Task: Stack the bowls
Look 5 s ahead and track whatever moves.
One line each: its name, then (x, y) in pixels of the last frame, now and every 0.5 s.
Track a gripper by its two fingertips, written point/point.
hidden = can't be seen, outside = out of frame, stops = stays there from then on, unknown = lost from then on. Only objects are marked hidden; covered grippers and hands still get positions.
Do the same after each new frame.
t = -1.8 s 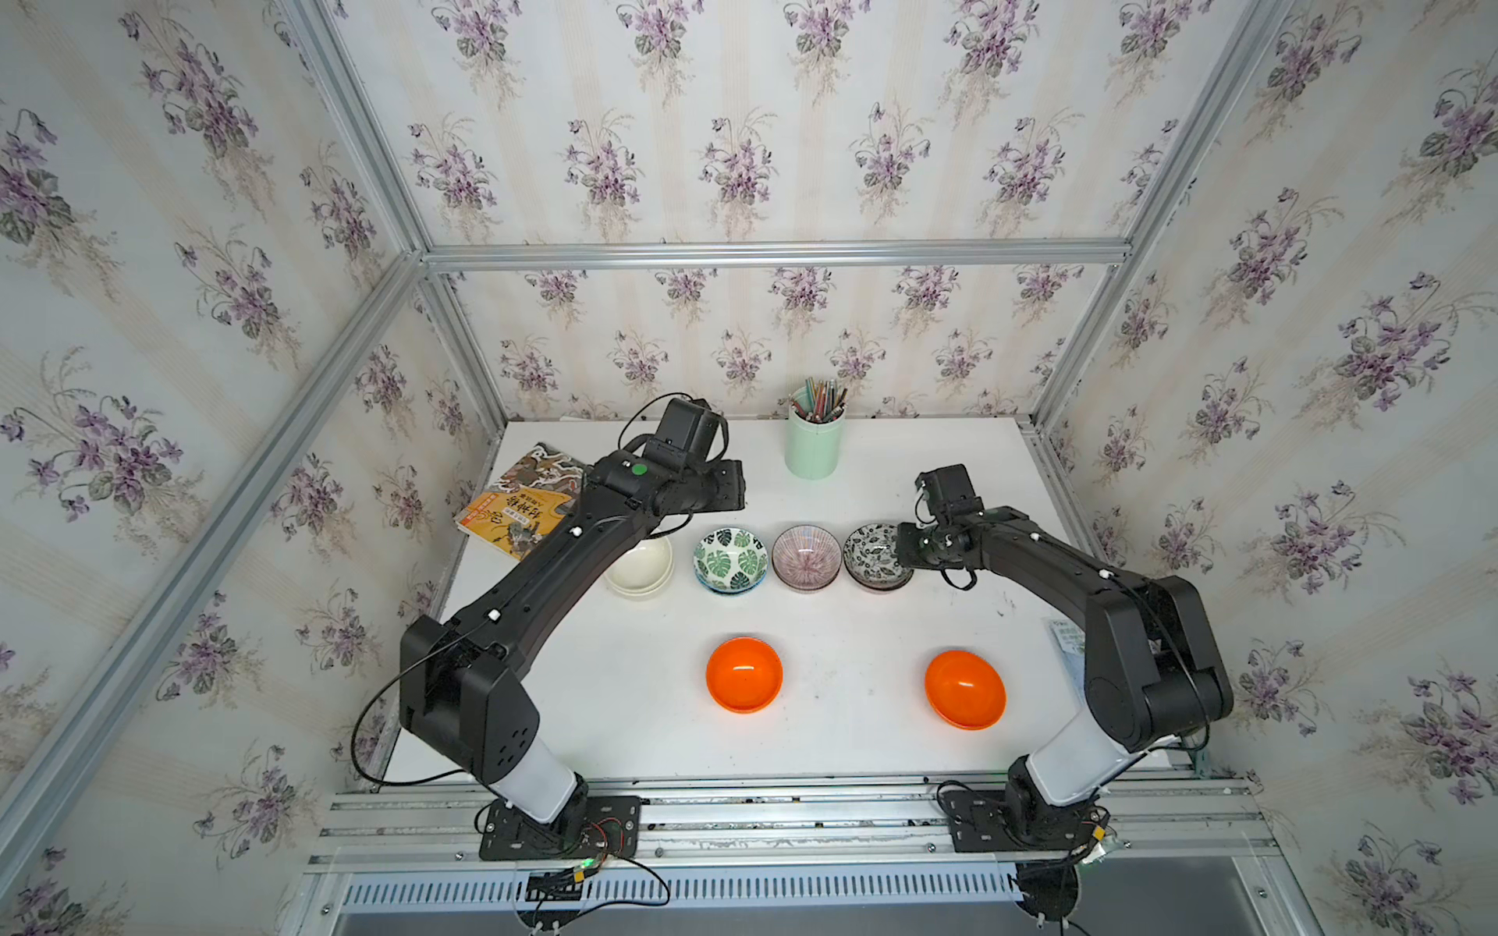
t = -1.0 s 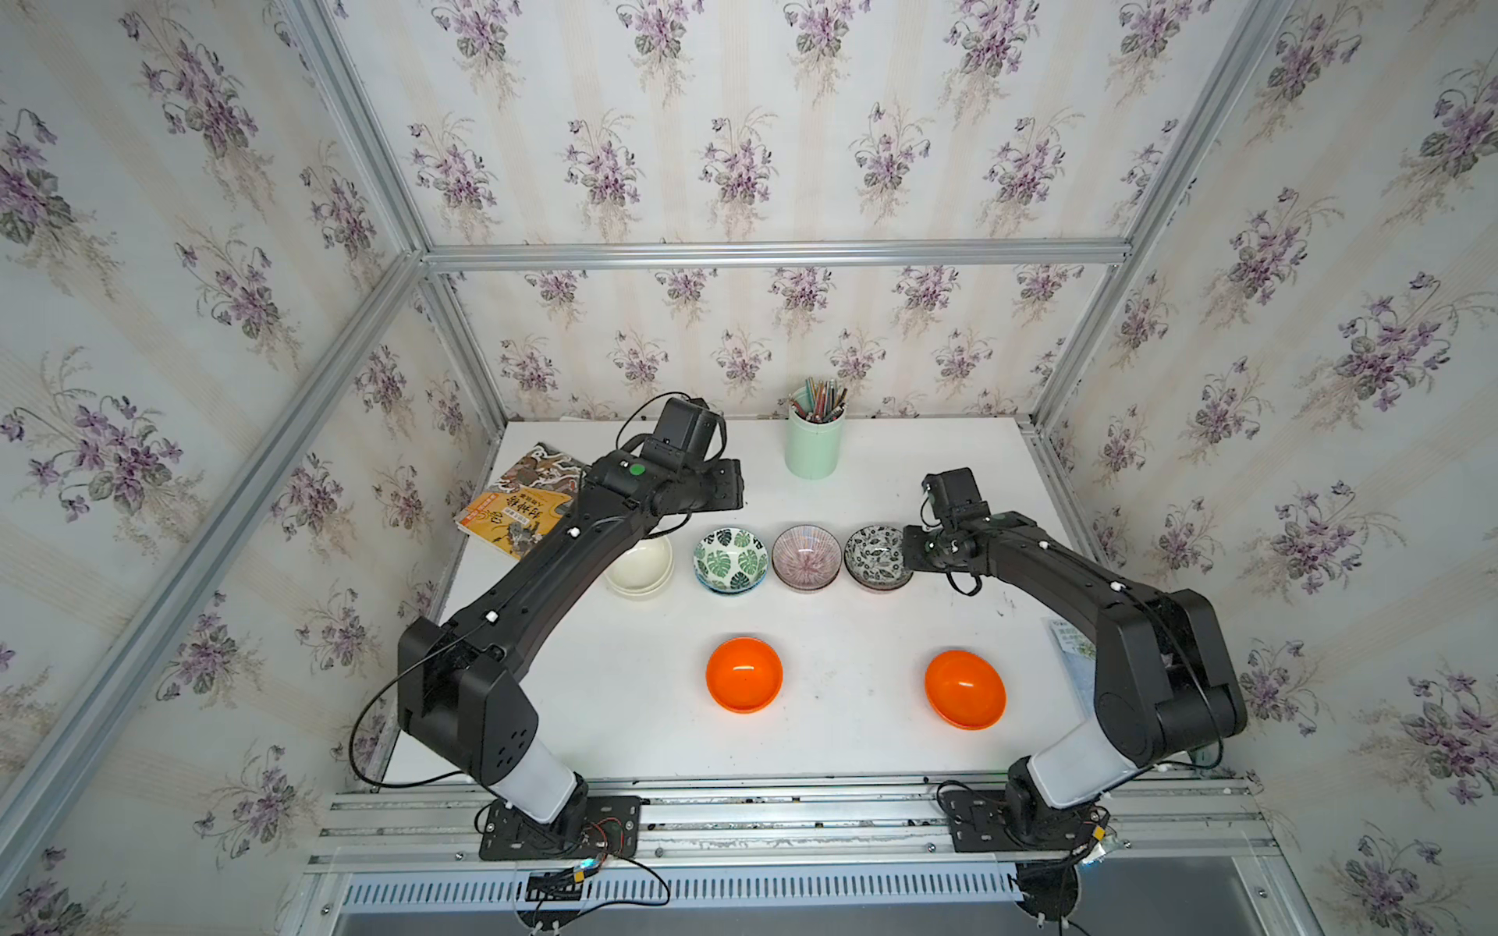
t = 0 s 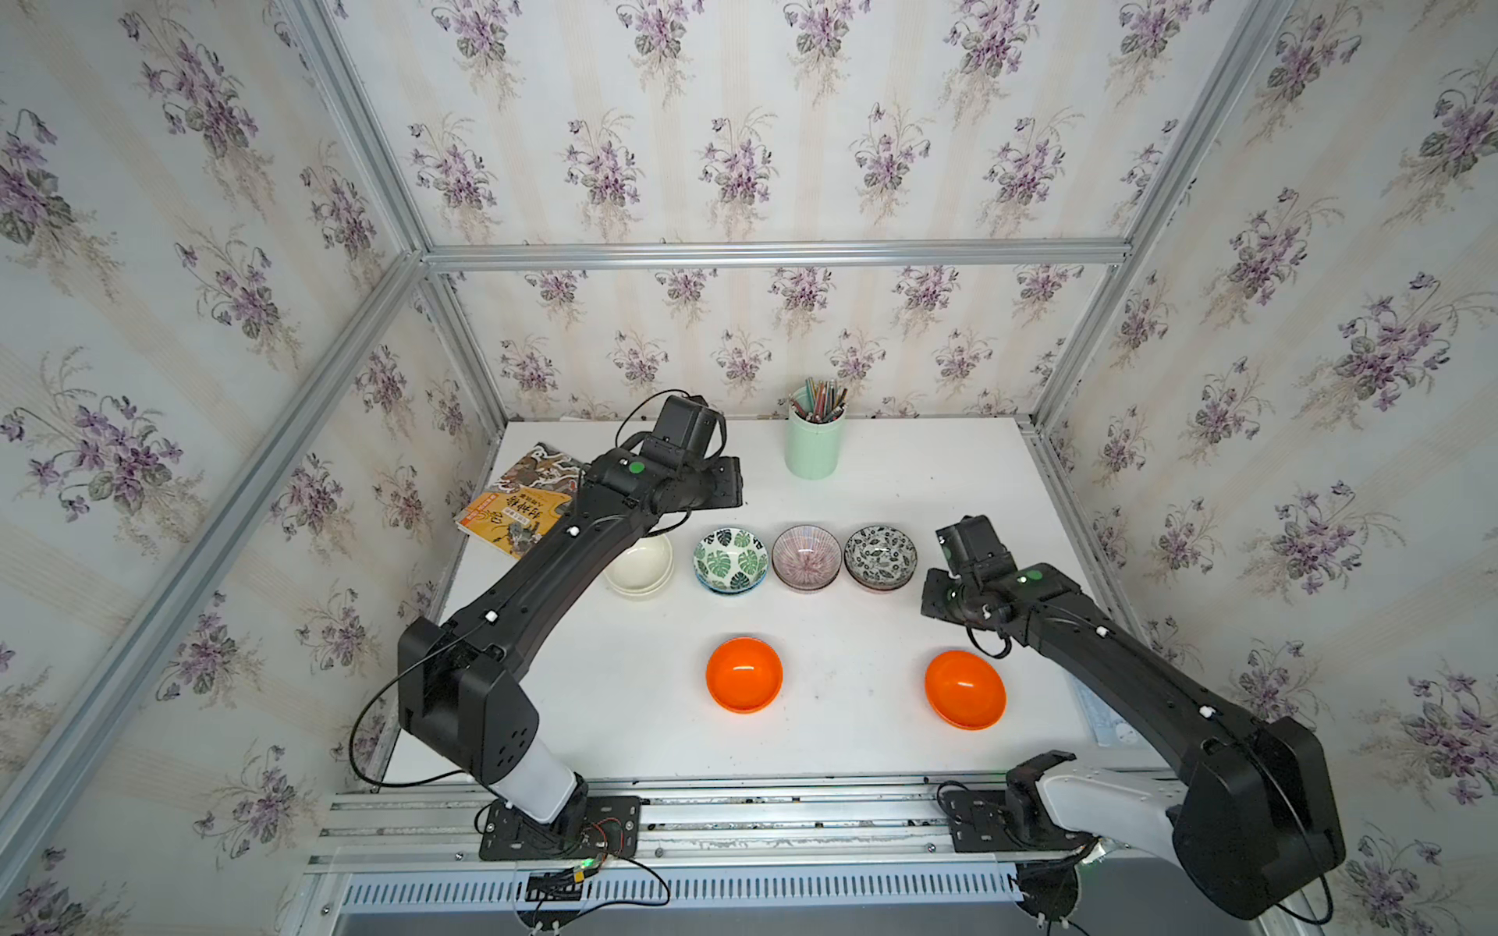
orange bowl: (964, 688) (971, 695) (974, 697) (982, 680) (983, 634) (976, 576) (969, 571) (969, 571) (965, 569) stops
robot's right gripper: (924, 595)/(953, 602) (908, 666)/(939, 675) (919, 665)/(949, 676) (940, 671)/(944, 672) (971, 592)/(976, 594) (941, 561)/(945, 562) (927, 555)/(940, 560) (994, 564)/(1011, 574) (987, 582)/(1003, 592) (982, 584)/(989, 588) (980, 578)/(986, 581)

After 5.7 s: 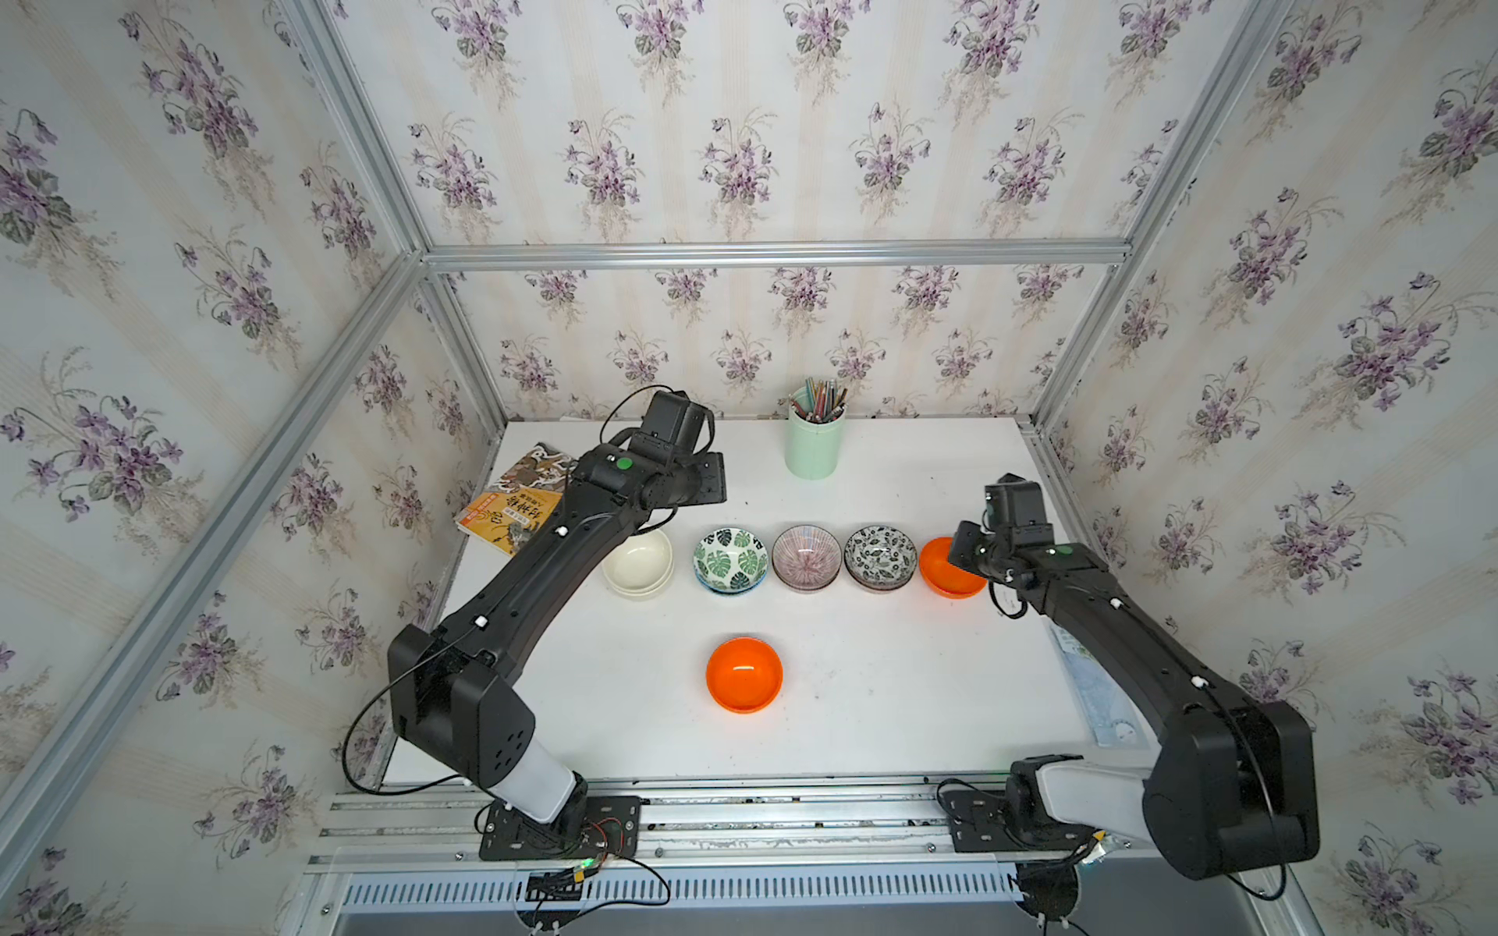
orange bowl: (742, 674) (742, 674) (743, 673) (760, 649) (829, 538) (942, 532) (956, 553) stops
robot's right gripper: (953, 543)/(975, 552) (798, 625)/(821, 616) (759, 656)/(780, 643) (769, 651)/(773, 648) (858, 536)/(863, 535) (991, 549)/(996, 551) (987, 560)/(992, 562) (984, 565)/(992, 568) (987, 553)/(1001, 559) (987, 560)/(995, 564) (983, 569)/(989, 572)

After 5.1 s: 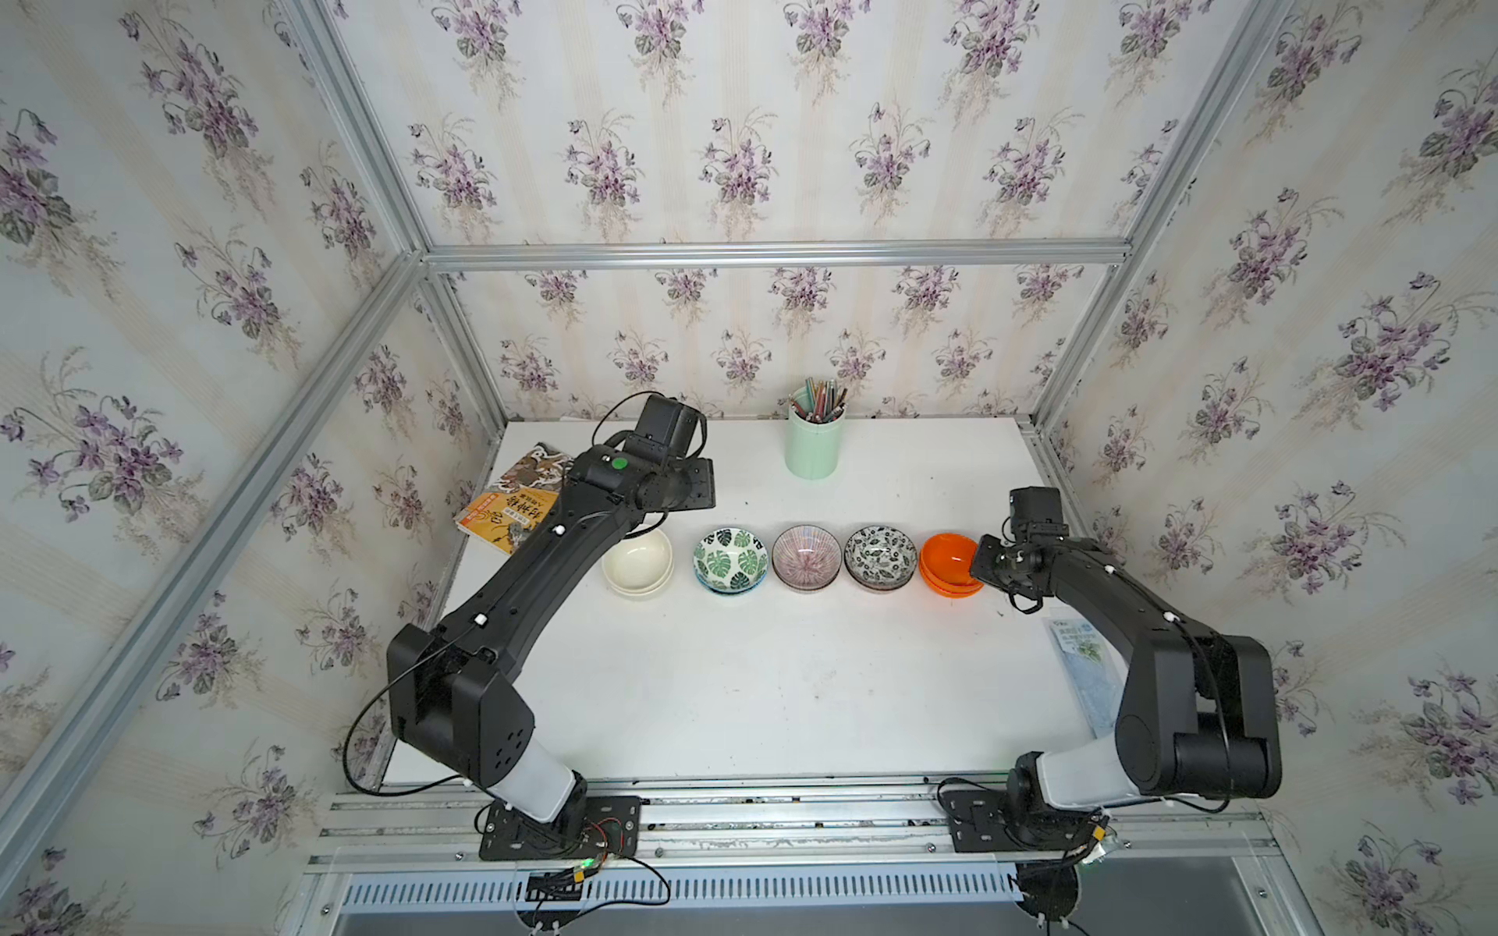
robot's left gripper: (670, 488)/(707, 484) (667, 488)/(705, 484) (642, 518)/(674, 516) (643, 526)/(659, 526) (643, 530)/(658, 530) (637, 524)/(655, 522) (580, 573)/(611, 565) (596, 578)/(621, 571) (609, 580)/(623, 576) (621, 576)/(633, 571) (613, 568)/(635, 561)
robot's right gripper: (983, 569)/(990, 572) (985, 539)/(1001, 546) (898, 510)/(915, 512) (886, 521)/(903, 522) (883, 525)/(899, 526) (877, 529)/(893, 529) (864, 532)/(880, 531) stops

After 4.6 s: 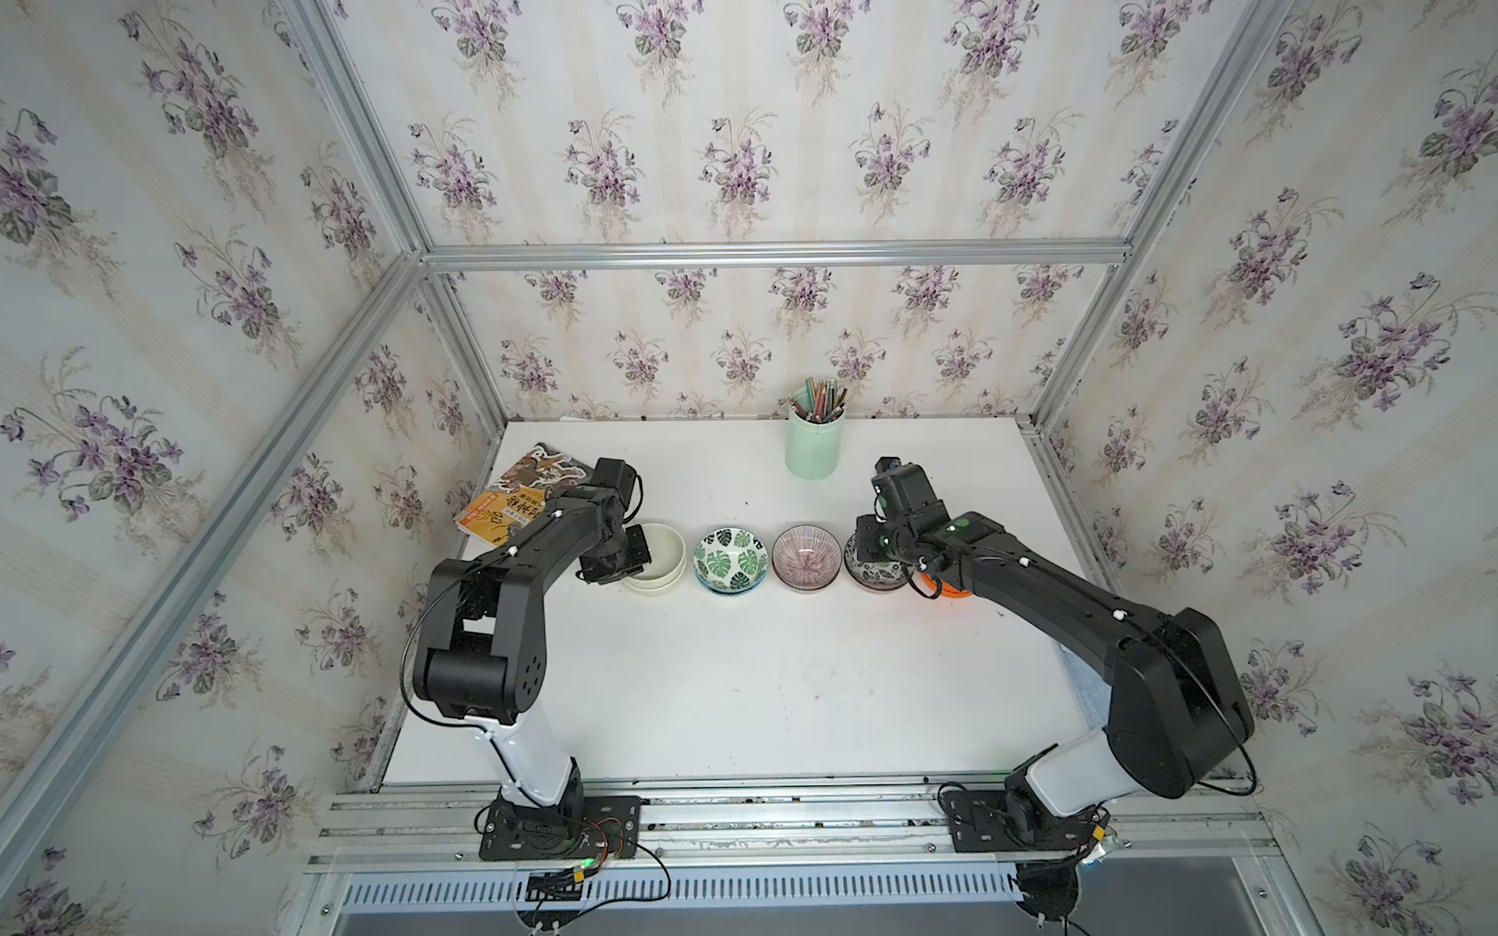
robot's left gripper: (621, 576)/(634, 571) (611, 567)/(634, 559) (595, 542)/(620, 535) (601, 538)/(627, 532) (638, 525)/(663, 522) (662, 520)/(688, 518) (663, 519)/(688, 518) (691, 551)/(711, 552) (715, 519)/(732, 520) (714, 528)/(731, 529) (714, 515)/(731, 516)
robot's right gripper: (859, 534)/(876, 534) (844, 534)/(860, 533) (826, 523)/(837, 522) (824, 525)/(834, 524) (874, 517)/(886, 517) (901, 536)/(912, 537) (904, 532)/(914, 533) (891, 518)/(903, 519) stops

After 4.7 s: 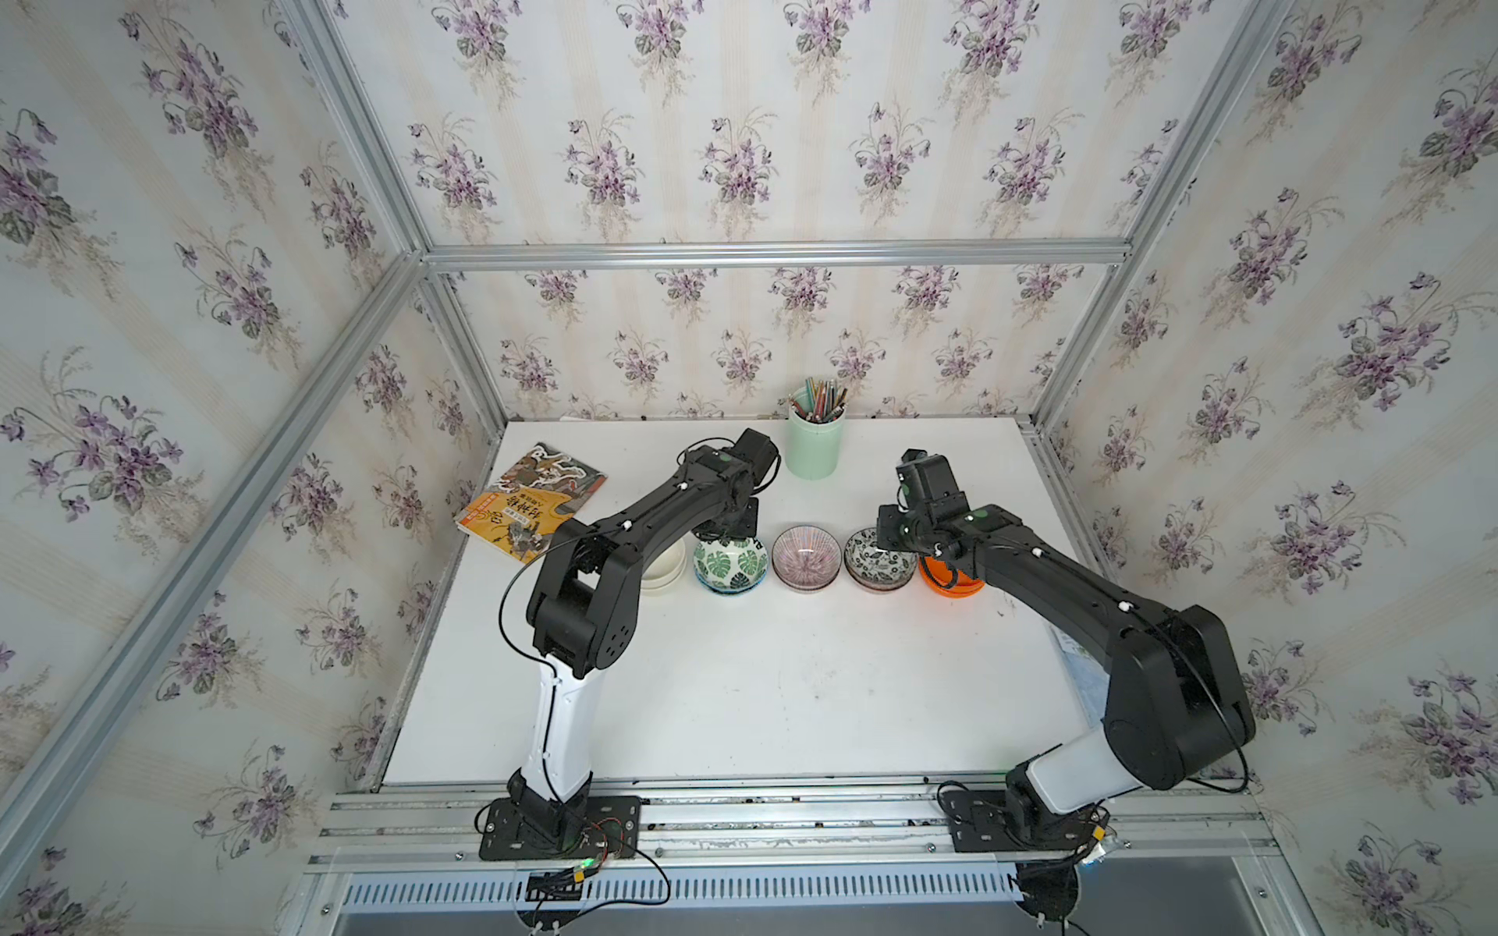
robot's left gripper: (715, 529)/(731, 531) (698, 504)/(737, 505) (620, 490)/(679, 485) (605, 485)/(665, 476) (601, 483)/(663, 475) (600, 489)/(662, 482) (592, 499)/(652, 490) (558, 529)/(618, 520) (551, 542)/(607, 539) stops
robot's right gripper: (884, 525)/(896, 526) (880, 518)/(923, 522) (962, 517)/(1021, 533) (962, 531)/(1022, 540) (948, 534)/(1007, 537) (937, 546)/(995, 543) (938, 541)/(996, 537) stops

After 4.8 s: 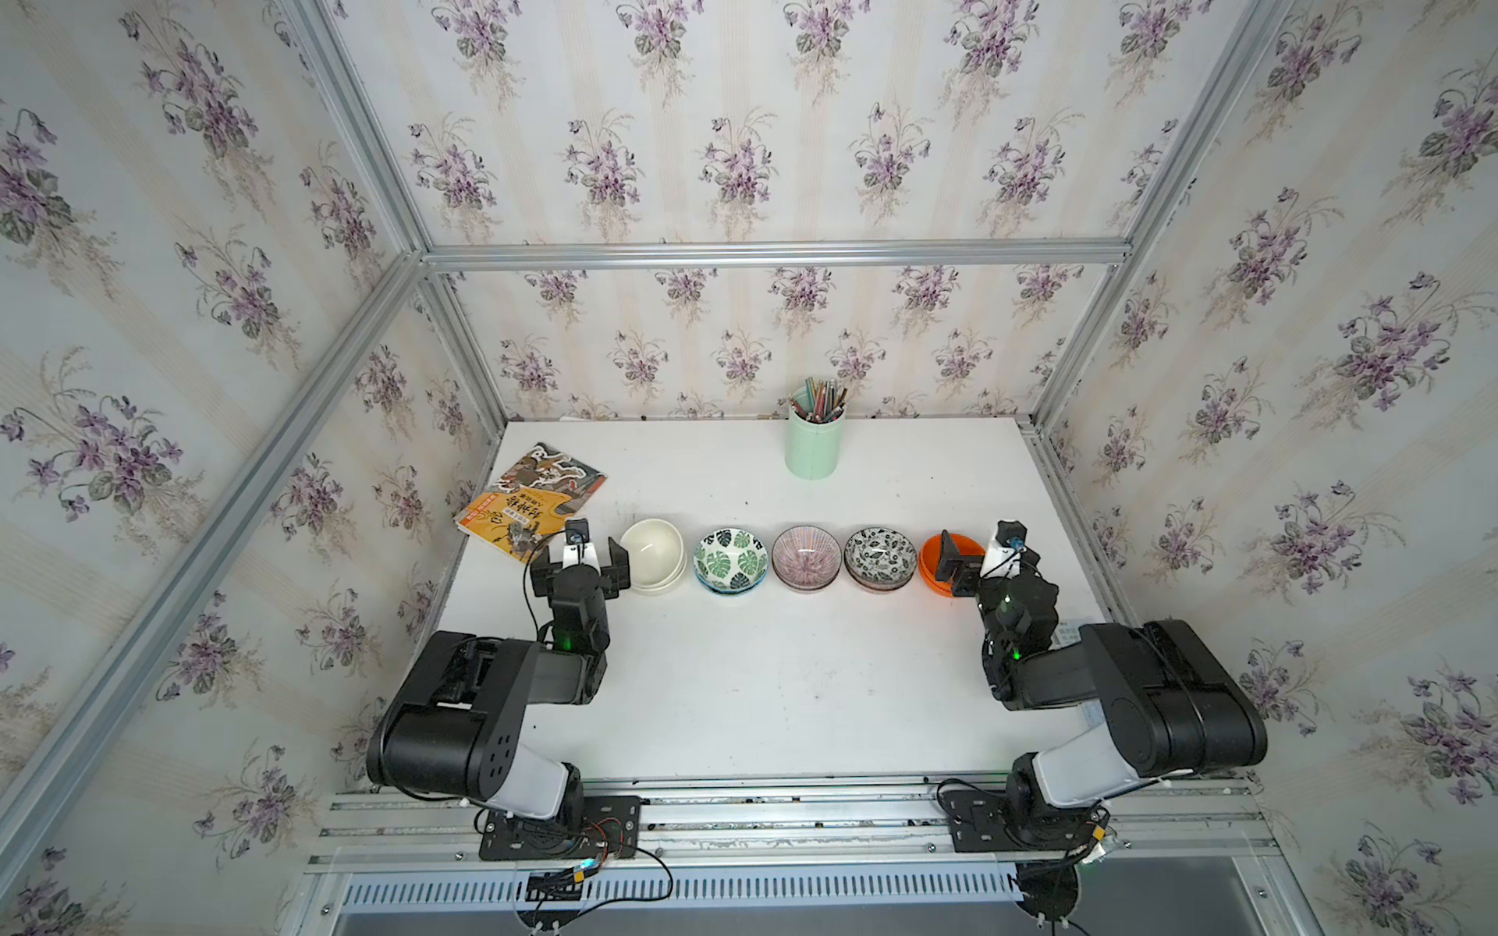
robot's left gripper: (551, 548)/(610, 542) (550, 539)/(611, 532) (568, 439)/(620, 437) (592, 549)/(623, 545) (610, 565)/(630, 561) (625, 553)/(635, 550) (627, 553)/(636, 551) (623, 568)/(631, 566) (610, 536)/(626, 532) (659, 512)/(670, 510) (662, 519)/(672, 518)

